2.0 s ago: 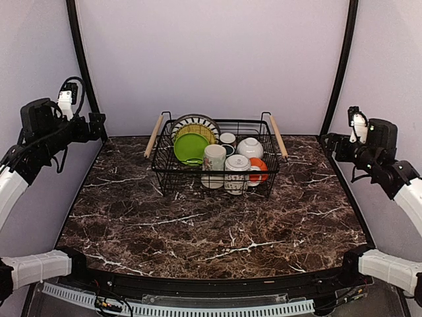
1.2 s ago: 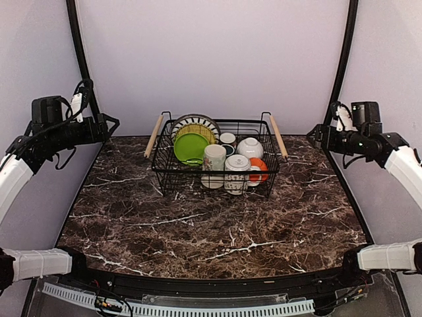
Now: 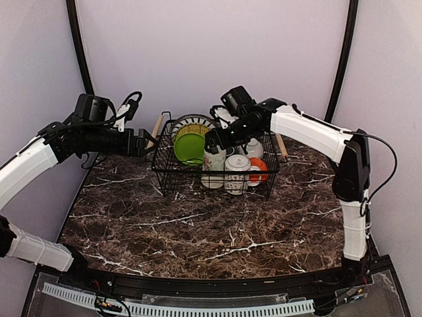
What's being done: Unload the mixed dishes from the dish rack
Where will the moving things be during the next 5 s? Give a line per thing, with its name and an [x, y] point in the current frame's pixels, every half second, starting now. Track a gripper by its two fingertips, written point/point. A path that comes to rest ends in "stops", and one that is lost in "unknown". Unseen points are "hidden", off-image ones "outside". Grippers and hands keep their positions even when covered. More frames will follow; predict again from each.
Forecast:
tall cream floral mug: [214, 166] [214, 166] [214, 166] [213, 166] [212, 159] [207, 142] [203, 135] [204, 123] [203, 123] [200, 123] [178, 128]
robot's left gripper: [139, 144]/[159, 145] [137, 145]/[159, 146] [135, 145]/[158, 147] [136, 145]/[158, 147] [138, 144]/[160, 145] [164, 135]/[179, 128] [180, 134]/[188, 122] [182, 137]/[185, 122] [195, 128]/[191, 119] [193, 122]/[192, 120] [169, 120]/[169, 118]
robot's right gripper: [207, 149]/[230, 142] [205, 157]/[226, 151] [204, 160]/[223, 155] [203, 160]/[222, 154] [202, 149]/[222, 144] [209, 116]/[226, 121] [209, 116]/[219, 126] [213, 104]/[221, 115] [211, 104]/[216, 116] [210, 105]/[213, 119] [229, 109]/[235, 122]

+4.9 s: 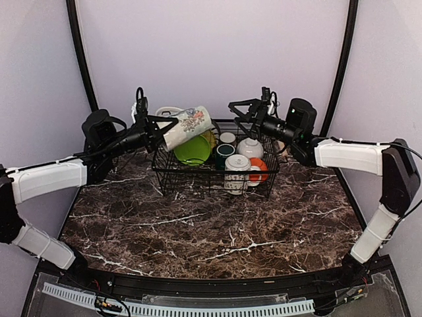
tall cream floral mug: [185, 127] [121, 129] [87, 152] [78, 172] [83, 177] [88, 176] stops
robot's left gripper: [177, 122]/[176, 120] [123, 121]/[125, 119] [89, 144]/[92, 143] [87, 165]/[89, 162] [90, 171]/[92, 169] [94, 168]/[96, 165] [89, 171]/[97, 156] [84, 141]/[97, 123] [121, 120]/[134, 112] [137, 118]/[149, 115] [153, 118]/[165, 117]
robot's right gripper: [229, 106]/[234, 121] [231, 118]/[243, 128] [234, 124]/[250, 132] [233, 127]/[252, 132] [235, 130]/[255, 135] [232, 131]/[252, 135] [230, 132]/[251, 136] [229, 134]/[251, 137] [218, 139]/[240, 138] [218, 150]/[241, 145] [224, 168]/[247, 161]

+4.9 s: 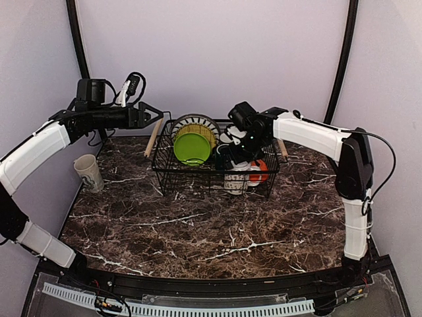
white patterned mug with orange interior: [238, 174] [237, 174] [236, 174] [234, 173] [235, 156] [225, 148] [220, 139] [218, 136] stops
robot's left gripper: [151, 117]/[163, 115] [160, 127]/[173, 127] [163, 132]/[176, 131] [168, 133]/[181, 132] [174, 132]/[185, 128] [188, 136]/[196, 127] [193, 137]/[200, 127] [204, 140]/[208, 130] [213, 137]/[215, 130] [216, 129]/[217, 127] [217, 128]/[217, 126]
robot's right gripper: [224, 167]/[247, 160] [223, 169]/[243, 162] [223, 168]/[243, 161] [220, 164]/[241, 160] [231, 137]/[248, 143] [225, 130]/[236, 142] [225, 120]/[232, 135] [225, 110]/[229, 127] [223, 113]/[225, 131] stops

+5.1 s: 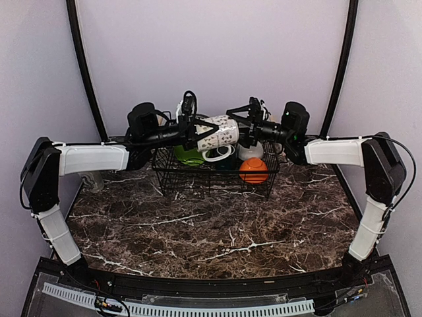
white patterned mug with orange interior: [217, 135] [199, 143] [146, 128] [92, 167] [79, 197] [75, 209] [74, 208] [73, 204] [77, 205] stops
robot's left gripper: [217, 130]/[217, 128] [203, 139]/[205, 137] [152, 127]/[156, 127] [105, 166]/[109, 166] [89, 196]/[93, 194] [83, 204]/[87, 201] [83, 203]/[86, 200] [80, 197]/[83, 195] [82, 201]/[90, 195] [78, 198]/[93, 187] [71, 183]/[92, 166]
robot's right gripper: [228, 113]/[227, 132] [238, 118]/[248, 131] [239, 128]/[256, 134] [233, 131]/[252, 135] [231, 133]/[250, 135] [230, 136]/[250, 137] [229, 142]/[250, 142] [229, 140]/[250, 141] [229, 140]/[249, 141] [224, 148]/[246, 146] [218, 152]/[239, 147]

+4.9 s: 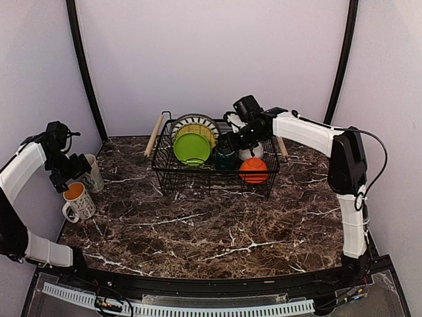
dark green mug: [226, 158] [226, 158] [226, 149] [226, 141] [223, 137] [216, 134] [211, 134] [206, 135] [200, 135] [186, 137] [146, 158]
robot's left gripper: [69, 188]/[89, 172] [93, 155]/[107, 139] [129, 148]/[140, 138] [154, 147]/[163, 136] [178, 147]/[181, 132] [189, 142]/[186, 126] [201, 144]/[200, 130] [201, 136]/[200, 127] [202, 133]/[202, 132] [191, 134]/[192, 133] [160, 155]/[162, 154]
robot's right gripper: [218, 151]/[240, 146] [215, 156]/[235, 150] [215, 159]/[232, 152] [218, 139]/[237, 135] [220, 128]/[233, 135] [213, 118]/[218, 131] [206, 123]/[211, 135] [201, 126]/[204, 138] [196, 124]/[198, 137] [206, 120]/[207, 134] [217, 118]/[219, 131]

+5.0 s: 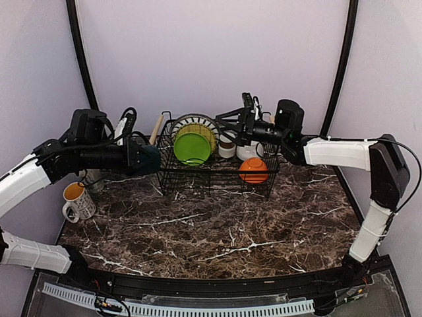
dark green mug: [142, 160] [102, 184] [96, 205] [95, 217] [94, 229] [96, 232] stops
small white cup with brown band: [227, 145] [227, 145] [227, 145] [227, 145] [227, 145] [227, 145] [227, 145] [227, 145] [227, 145] [228, 144] [231, 136]
robot's left gripper: [152, 158]/[154, 158] [105, 188]/[108, 187] [106, 207]/[109, 206] [105, 222]/[108, 221] [102, 230]/[107, 227] [96, 228]/[111, 219] [94, 195]/[116, 182] [116, 154]/[136, 148] [128, 151]/[144, 147] [131, 154]/[146, 148] [141, 154]/[152, 144]
robot's right gripper: [217, 119]/[220, 131] [215, 126]/[222, 136] [215, 130]/[225, 139] [214, 133]/[225, 141] [209, 136]/[223, 142] [205, 141]/[222, 143] [199, 139]/[215, 137] [213, 142]/[233, 136] [219, 143]/[238, 136] [221, 144]/[234, 139] [227, 125]/[241, 123]

